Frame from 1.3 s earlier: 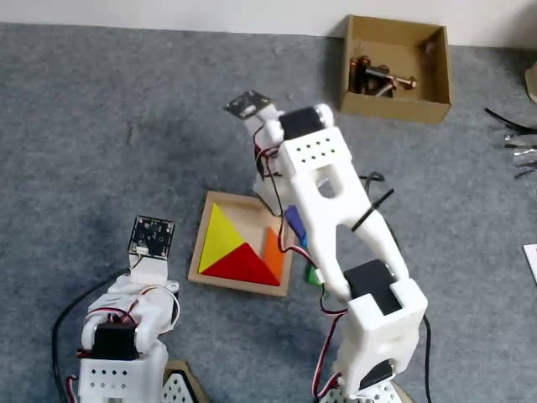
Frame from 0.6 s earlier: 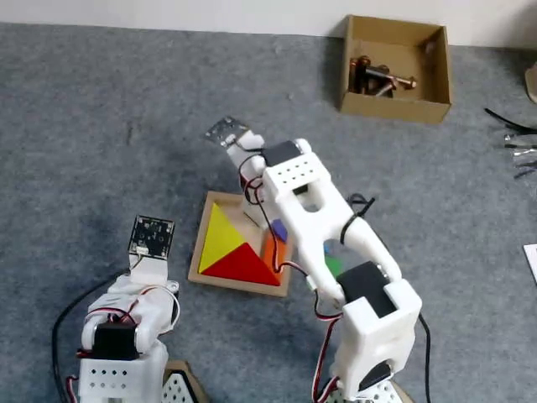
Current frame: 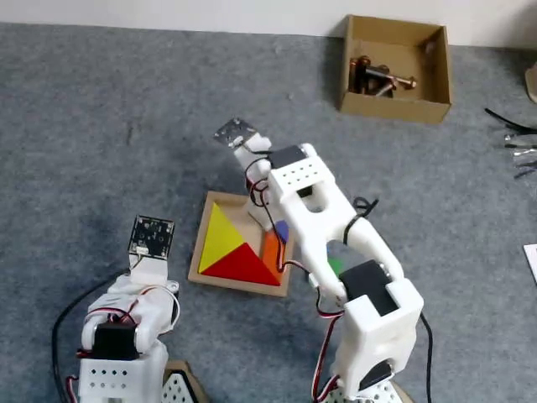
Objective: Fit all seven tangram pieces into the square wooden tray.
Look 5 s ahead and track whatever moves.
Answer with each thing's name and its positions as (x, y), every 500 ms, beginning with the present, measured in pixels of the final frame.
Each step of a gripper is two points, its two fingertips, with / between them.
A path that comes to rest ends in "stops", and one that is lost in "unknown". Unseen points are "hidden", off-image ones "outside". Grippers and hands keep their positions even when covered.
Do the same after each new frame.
purple triangle piece: (285, 229) (285, 229) (285, 229) (284, 228) (282, 225) (279, 223) (277, 222) (276, 221) (275, 221) (275, 221) hidden
right gripper: (275, 228)/(294, 216) (275, 227)/(294, 215) (275, 227)/(294, 215) (276, 227)/(294, 215) (281, 230)/(298, 218) (285, 233)/(302, 221) (286, 233)/(302, 222) (285, 233)/(302, 222) (284, 234)/(299, 223) (278, 236)/(293, 224) (269, 242)/(284, 230)

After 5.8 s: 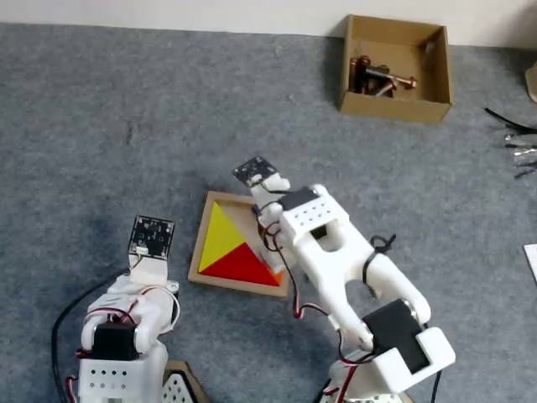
right gripper: (282, 258)/(298, 247) (317, 215)/(336, 209) (347, 215)/(365, 211) (368, 216)/(387, 214) (355, 221)/(374, 218) (352, 222)/(372, 219) (343, 223)/(362, 220) (322, 229)/(340, 223) (341, 226)/(360, 222) (352, 224)/(371, 220) (333, 241)/(351, 232)

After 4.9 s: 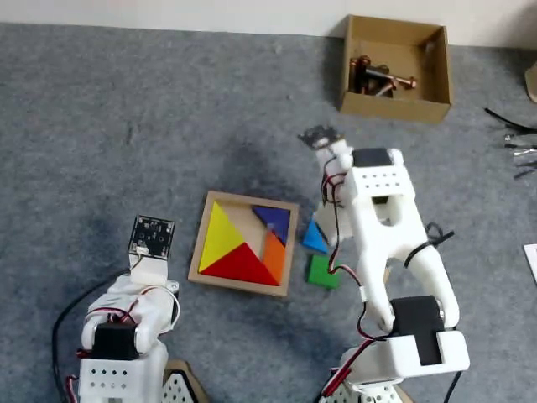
right gripper: (337, 235)/(355, 227) (318, 264)/(336, 255) (313, 251)/(331, 241) (309, 250)/(326, 239) (305, 249)/(322, 236) (304, 249)/(321, 237) (306, 248)/(322, 236) (311, 245)/(326, 234) (315, 237)/(331, 227) (320, 229)/(336, 221) (321, 217)/(339, 212)

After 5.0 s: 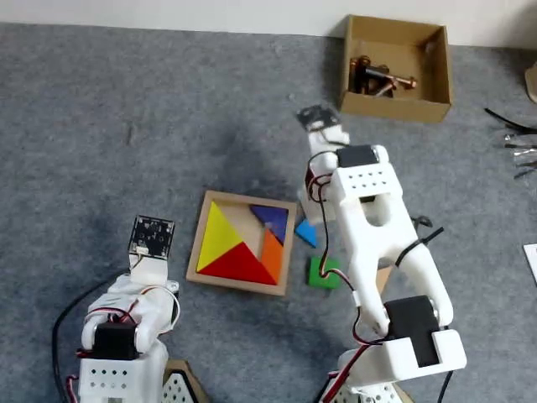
small blue triangle piece: (307, 232) (307, 232) (309, 234) (309, 234) (310, 247) (311, 251) (312, 253) (312, 252) (312, 251) (312, 250) hidden
right gripper: (321, 217)/(339, 212) (302, 222)/(322, 223) (301, 230)/(321, 231) (301, 230)/(321, 230) (302, 241)/(322, 240) (304, 242)/(323, 241) (305, 247)/(322, 242) (308, 251)/(322, 240) (306, 247)/(322, 235) (300, 240)/(320, 232) (301, 245)/(321, 238)

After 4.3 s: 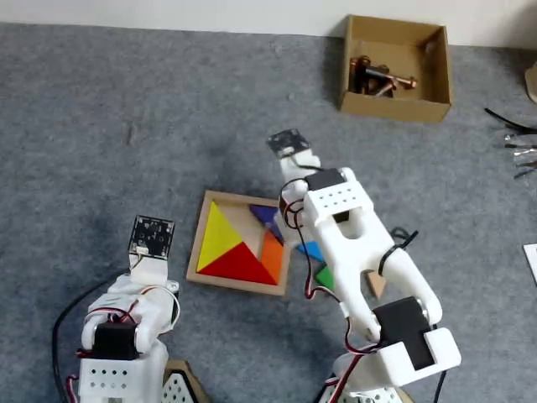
small blue triangle piece: (312, 250) hidden hidden hidden hidden hidden hidden (319, 225) hidden hidden hidden
right gripper: (300, 238)/(320, 230) (300, 243)/(321, 235) (301, 248)/(322, 241) (302, 253)/(323, 245) (304, 253)/(323, 246) (306, 253)/(324, 246) (314, 247)/(332, 241) (327, 238)/(345, 233) (317, 238)/(336, 230) (308, 239)/(328, 229) (310, 236)/(330, 227)

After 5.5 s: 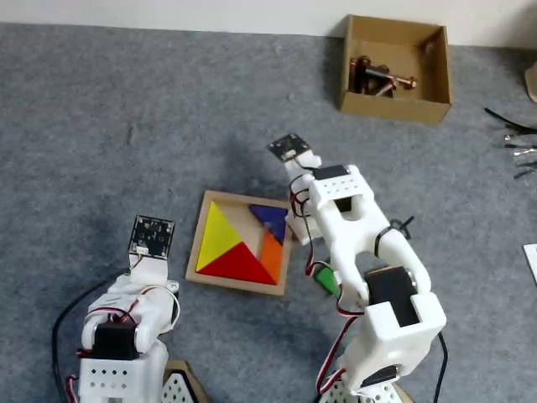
small blue triangle piece: hidden (317, 233) hidden hidden hidden (321, 212) hidden hidden hidden hidden (320, 217)
right gripper: (310, 235)/(330, 226) (310, 235)/(329, 226) (311, 235)/(328, 227) (313, 231)/(329, 223) (314, 220)/(330, 211) (315, 208)/(331, 200) (311, 214)/(330, 206) (306, 220)/(327, 212) (307, 222)/(328, 214) (309, 221)/(328, 213) (311, 220)/(329, 211)

